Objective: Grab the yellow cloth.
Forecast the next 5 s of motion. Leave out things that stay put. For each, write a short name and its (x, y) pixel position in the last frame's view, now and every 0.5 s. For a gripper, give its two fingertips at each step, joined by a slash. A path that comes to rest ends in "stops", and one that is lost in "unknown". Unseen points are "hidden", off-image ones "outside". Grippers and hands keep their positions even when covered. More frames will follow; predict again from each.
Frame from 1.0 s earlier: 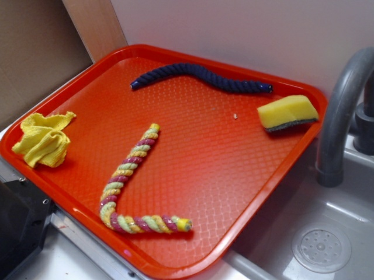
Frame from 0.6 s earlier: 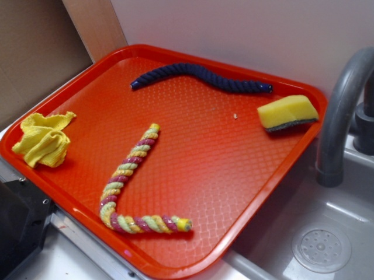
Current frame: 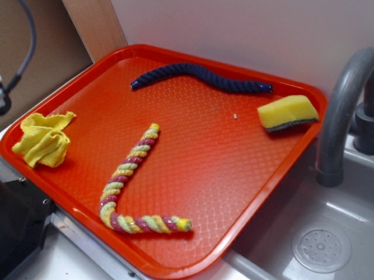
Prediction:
yellow cloth: (43, 139) (43, 139) (43, 140) (40, 140) (36, 139) (36, 139) (36, 139) (37, 139) (42, 125) (53, 92) (64, 60)
black robot gripper: (4, 111)/(0, 82) (26, 151)/(1, 121) (47, 170)/(6, 141) (38, 147)/(6, 124) (17, 101)/(0, 85) (22, 109)/(0, 86) (31, 131)/(0, 103) (43, 167)/(2, 138) (49, 168)/(9, 142) outside outside

